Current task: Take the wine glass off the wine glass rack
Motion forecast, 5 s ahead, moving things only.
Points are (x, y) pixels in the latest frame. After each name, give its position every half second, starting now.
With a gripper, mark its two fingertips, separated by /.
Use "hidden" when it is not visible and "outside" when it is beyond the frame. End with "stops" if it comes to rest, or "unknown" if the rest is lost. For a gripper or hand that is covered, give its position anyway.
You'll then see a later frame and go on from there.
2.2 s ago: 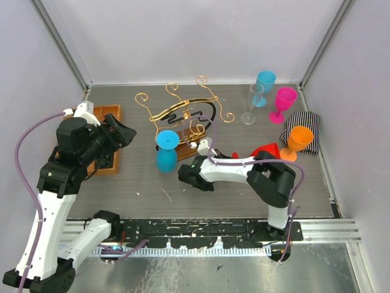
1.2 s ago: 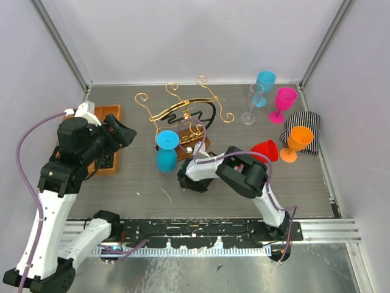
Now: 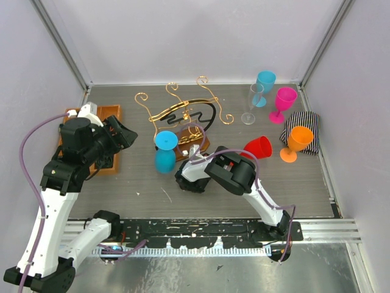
red wine glass: (251, 151) (253, 144) (249, 139) (245, 141) (246, 147) (247, 151) (247, 154) (242, 157) (236, 158) (234, 160) (234, 161)
blue wine glass: (166, 152) (166, 152) (162, 154) (156, 156) (158, 156) (165, 157) stops
robot's right gripper: (228, 156)/(228, 156) (230, 150)/(230, 150) (226, 149)/(226, 149) (223, 153)/(223, 153) (224, 159)/(224, 159) (226, 161)/(226, 161) (227, 164)/(227, 164) (224, 167)/(224, 167) (221, 171)/(222, 169) (217, 173)/(222, 166) (218, 174)/(224, 165)

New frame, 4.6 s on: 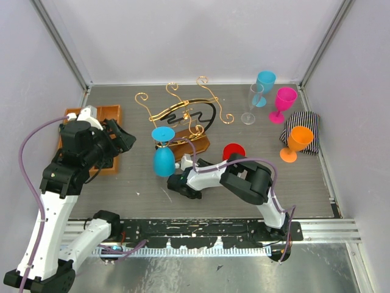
blue wine glass: (164, 152) (165, 155) (166, 157) (163, 158) (161, 157) (164, 154) (166, 153) (166, 152) (166, 152) (162, 150) (168, 145)
robot's right gripper: (217, 173)/(222, 166) (218, 174)/(225, 164) (218, 177)/(224, 164) (218, 188)/(220, 182) (226, 200)/(229, 193) (210, 204)/(213, 202) (201, 184)/(206, 181) (191, 150)/(196, 149) (176, 141)/(183, 141) (172, 141)/(177, 141) (171, 134)/(172, 134)

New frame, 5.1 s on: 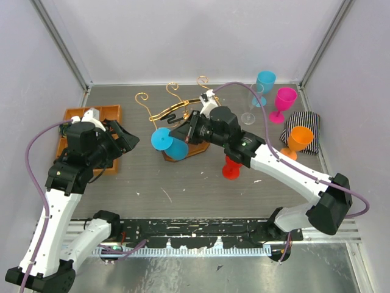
blue wine glass: (170, 144) (163, 148) (160, 143) (157, 147) (150, 148) (160, 134) (159, 122) (155, 104) (179, 99) (176, 91) (161, 99)
robot's left gripper: (122, 146)/(137, 138) (122, 146)/(137, 138) (121, 146)/(137, 138) (121, 146)/(137, 138) (108, 145)/(124, 135) (106, 147)/(123, 137) (106, 147)/(123, 138) (108, 143)/(124, 133) (123, 103)/(135, 85) (143, 84)/(148, 66) (151, 82)/(155, 64)
robot's right gripper: (171, 133)/(172, 133) (164, 135)/(166, 136) (158, 130)/(158, 130) (153, 133)/(154, 133) (148, 134)/(148, 134) (156, 121)/(156, 121) (158, 110)/(158, 110) (156, 88)/(156, 88) (175, 104)/(175, 104) (178, 107)/(178, 107) (162, 115)/(162, 115)

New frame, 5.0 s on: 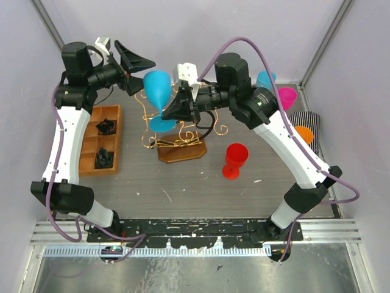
blue wine glass: (160, 100) (159, 104) (158, 102) (155, 100) (131, 98) (103, 110) (109, 123) (121, 133) (127, 138) (126, 137) (123, 136)
robot's left gripper: (152, 82)/(155, 64) (153, 95)/(160, 77) (156, 99)/(163, 82) (154, 98)/(159, 83) (128, 96)/(133, 82) (90, 108)/(105, 96) (93, 117)/(110, 109) (107, 125)/(124, 122) (117, 131)/(134, 128) (110, 130)/(127, 125) (111, 132)/(130, 126)
robot's right gripper: (162, 116)/(162, 115) (160, 116)/(160, 115) (159, 115)/(159, 115) (158, 116)/(159, 108) (171, 124)/(177, 95) (179, 124)/(189, 96) (181, 127)/(189, 101) (181, 130)/(190, 104) (184, 134)/(193, 108) stops

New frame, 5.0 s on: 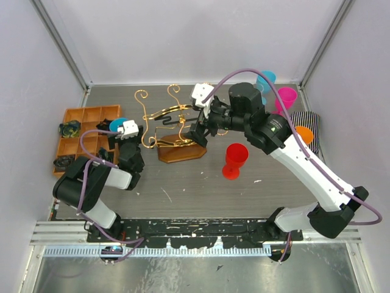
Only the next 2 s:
robot's left gripper: (111, 132)/(130, 126) (109, 131)/(130, 124) (97, 134)/(119, 124) (105, 114)/(130, 107) (114, 111)/(139, 107)
robot's right gripper: (184, 134)/(193, 109) (184, 134)/(193, 109) (188, 116)/(203, 98) (195, 95)/(215, 88) (215, 86)/(236, 86)

